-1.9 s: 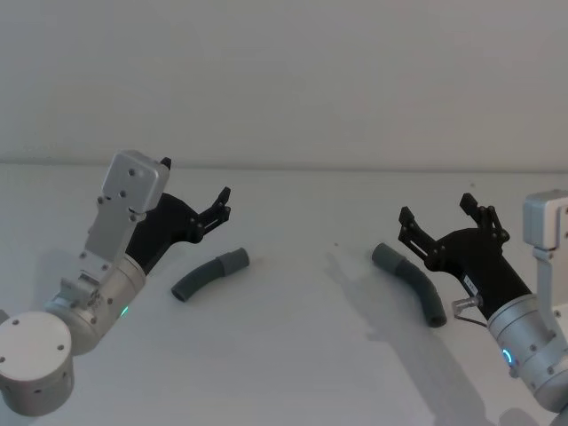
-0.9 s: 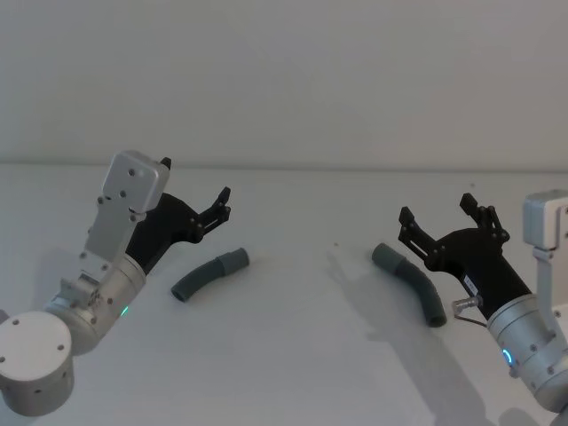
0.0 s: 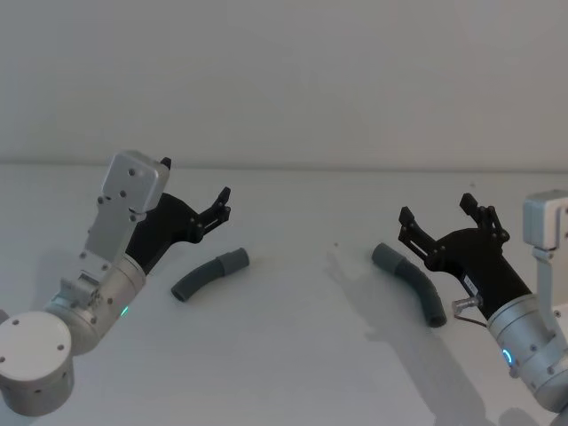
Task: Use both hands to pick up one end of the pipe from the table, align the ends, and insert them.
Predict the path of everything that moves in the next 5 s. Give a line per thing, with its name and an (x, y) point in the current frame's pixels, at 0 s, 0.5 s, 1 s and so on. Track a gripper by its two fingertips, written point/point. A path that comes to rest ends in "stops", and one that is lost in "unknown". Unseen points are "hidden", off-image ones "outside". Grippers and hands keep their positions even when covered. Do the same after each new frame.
robot's left gripper: (171, 162)/(226, 193) (171, 162)/(226, 192) (171, 162)/(226, 193) (176, 181)/(227, 215) (181, 200)/(228, 238) (187, 214)/(230, 254) (194, 231)/(232, 270) (195, 239)/(232, 277) (201, 242)/(235, 281) (206, 241)/(240, 280) (208, 242)/(241, 280)
robot's right gripper: (405, 209)/(465, 194) (405, 209)/(465, 194) (405, 209)/(465, 194) (391, 231)/(448, 212) (388, 255)/(443, 235) (390, 262)/(444, 242) stops

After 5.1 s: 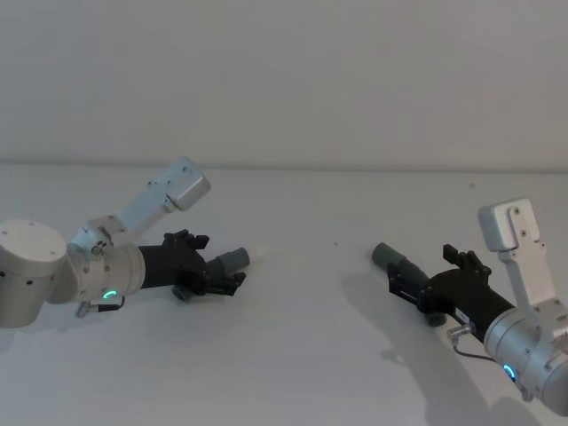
gray hose with white connector: (217, 270) (217, 270) (217, 270) (217, 270) (217, 270) (217, 270) (217, 269) (215, 262) (213, 255) (212, 247) (210, 216)
robot's left gripper: (208, 242)/(241, 279) (210, 232)/(243, 270) (210, 228)/(241, 269) (211, 234)/(240, 276) (209, 235)/(239, 276) (211, 237)/(240, 278) (218, 241)/(241, 273) (224, 249)/(234, 264) (224, 249)/(235, 263) (223, 237)/(234, 251) (218, 199)/(230, 215)

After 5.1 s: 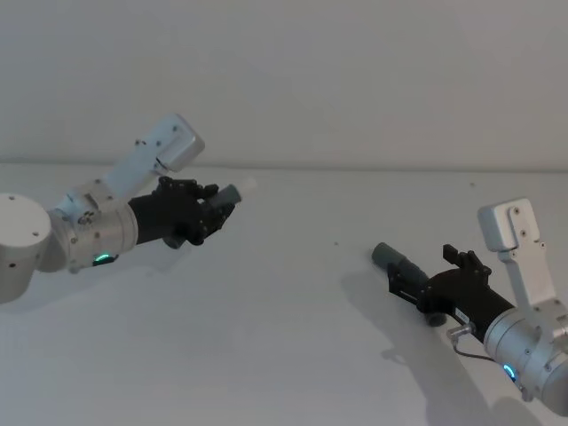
gray hose with white connector: (209, 209) (213, 189) (216, 185) (219, 181) (223, 180) (224, 179) (225, 180) (226, 180) (226, 180) (222, 183) (222, 186)
robot's left gripper: (217, 192)/(230, 208) (219, 173)/(233, 189) (223, 167)/(236, 184) (226, 165)/(240, 181) (230, 165)/(243, 180) (231, 165)/(244, 180) (232, 165)/(246, 180) (234, 165)/(247, 180) (232, 165)/(246, 180) (227, 166)/(241, 181) (227, 172)/(241, 189)
robot's right gripper: (391, 265)/(445, 246) (389, 267)/(441, 247) (390, 270)/(440, 249) (394, 269)/(443, 252) (393, 272)/(442, 258) (389, 277)/(437, 263) (388, 280)/(437, 266) (387, 282)/(435, 269) (395, 280)/(424, 272) (406, 278)/(415, 275) (407, 278)/(415, 276)

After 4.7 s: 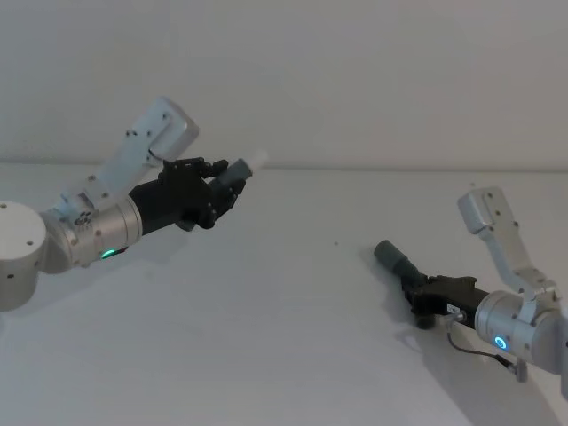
gray hose with white connector: (221, 184) (222, 187) (228, 182) (236, 180) (243, 191) (250, 204) (257, 233) (259, 247) (258, 258) (255, 265) (256, 266)
gray hose with open socket: (410, 280) (411, 279) (419, 263) (428, 244) (427, 252) (423, 267) (421, 270) (412, 279) (406, 279) (400, 277) (396, 280)
robot's left gripper: (227, 168)/(241, 184) (228, 172)/(241, 189) (236, 167)/(249, 184) (245, 163)/(256, 182) (256, 171)/(265, 191) (265, 190)/(271, 210) (273, 220)/(276, 240) (277, 235)/(279, 256) (277, 246)/(279, 266) (274, 255)/(275, 274) (274, 255)/(275, 274)
robot's right gripper: (407, 278)/(415, 276) (407, 278)/(415, 275) (412, 263)/(420, 260) (424, 242)/(431, 237) (426, 249)/(431, 242) (423, 269)/(427, 260) (422, 274)/(424, 264) (411, 283)/(413, 273) (404, 285)/(406, 274) (399, 280)/(401, 270) (395, 285)/(397, 275)

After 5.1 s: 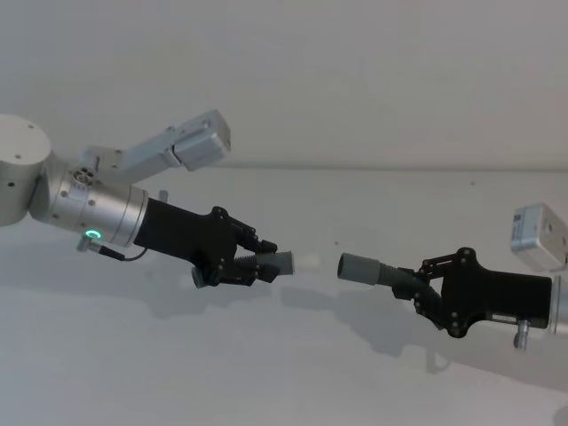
gray hose with white connector: (257, 265) (259, 266) (262, 266) (265, 267) (267, 269) (268, 268) (266, 268) (267, 267) (271, 265) (270, 267) (267, 269)
gray hose with open socket: (395, 281) (390, 282) (387, 285) (385, 283) (386, 281) (385, 283) stops
robot's left gripper: (274, 255)/(276, 274) (278, 256)/(279, 274) (280, 256)/(281, 274) (283, 257)/(284, 276) (286, 259)/(287, 277) (287, 257)/(288, 275) (285, 259)/(285, 277) (285, 258)/(285, 276) (291, 255)/(291, 273) (290, 258)/(290, 277) (286, 260)/(286, 278)
robot's right gripper: (394, 286)/(397, 275) (390, 286)/(393, 276) (386, 290)/(388, 279) (385, 287)/(388, 276) (386, 285)/(388, 275) (384, 289)/(386, 279) stops

